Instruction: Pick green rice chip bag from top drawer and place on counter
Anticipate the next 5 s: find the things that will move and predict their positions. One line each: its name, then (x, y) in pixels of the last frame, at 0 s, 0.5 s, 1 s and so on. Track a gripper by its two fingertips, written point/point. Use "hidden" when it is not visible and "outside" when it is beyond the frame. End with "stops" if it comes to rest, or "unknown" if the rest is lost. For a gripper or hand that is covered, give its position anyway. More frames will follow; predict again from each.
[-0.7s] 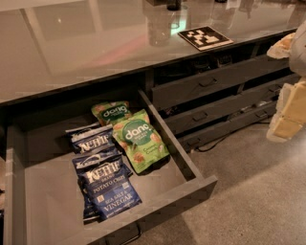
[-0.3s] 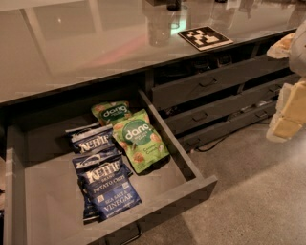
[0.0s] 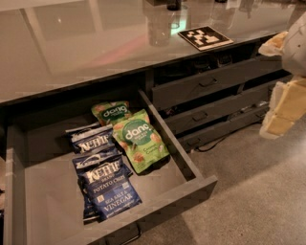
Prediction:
robot gripper with yellow fingers: (260, 51)/(267, 136) (230, 54)/(239, 134) (208, 63)/(219, 137) (191, 75)/(203, 141) (181, 81)/(195, 143) (174, 87)/(188, 146) (162, 95)/(177, 150) (153, 104)/(166, 154) (147, 112)/(158, 159) (141, 120)/(150, 164) (138, 124)/(146, 168)

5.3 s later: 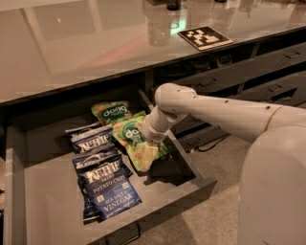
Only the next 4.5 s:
green rice chip bag: (141, 141) (141, 141) (141, 142) (142, 143) (143, 145) (145, 145) (150, 139) (153, 131) (150, 116) (144, 102)
robot gripper with yellow fingers: (136, 126)/(144, 170) (136, 127)/(144, 169) (137, 130)/(143, 167) (139, 134)/(143, 161) (140, 138)/(143, 156) (146, 140)/(148, 149) (155, 136)/(157, 140) (160, 127)/(161, 131) (159, 111)/(161, 115) (157, 94)/(159, 98)

